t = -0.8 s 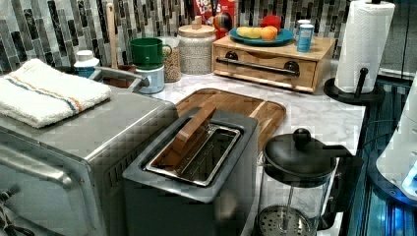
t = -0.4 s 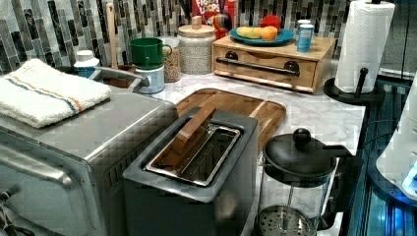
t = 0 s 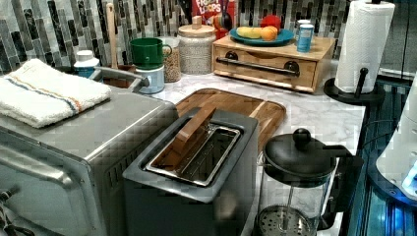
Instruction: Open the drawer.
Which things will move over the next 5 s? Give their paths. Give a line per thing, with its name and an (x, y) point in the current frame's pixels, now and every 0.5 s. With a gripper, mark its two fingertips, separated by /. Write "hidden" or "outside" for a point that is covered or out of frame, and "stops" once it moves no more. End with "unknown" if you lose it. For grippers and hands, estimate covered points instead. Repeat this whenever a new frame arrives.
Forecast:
black robot gripper: (190, 22)/(223, 20) (203, 31)/(226, 26) (210, 36)/(228, 29) (227, 40)/(240, 31) (242, 44)/(253, 33) (236, 48)/(247, 37) (233, 59)/(242, 47) (239, 71)/(248, 59) (242, 75)/(252, 63) (242, 78)/(253, 66) (238, 81)/(251, 68)

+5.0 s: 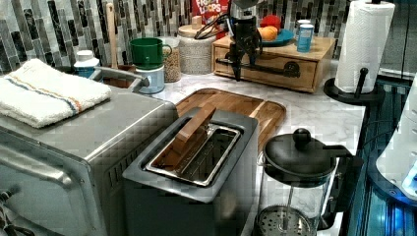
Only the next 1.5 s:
wooden drawer with black handle: (263, 67) (260, 70) (254, 77) (250, 81)
black robot gripper: (238, 81)/(251, 68) (226, 87)/(243, 75) (210, 98)/(228, 86) (197, 106)/(216, 95)

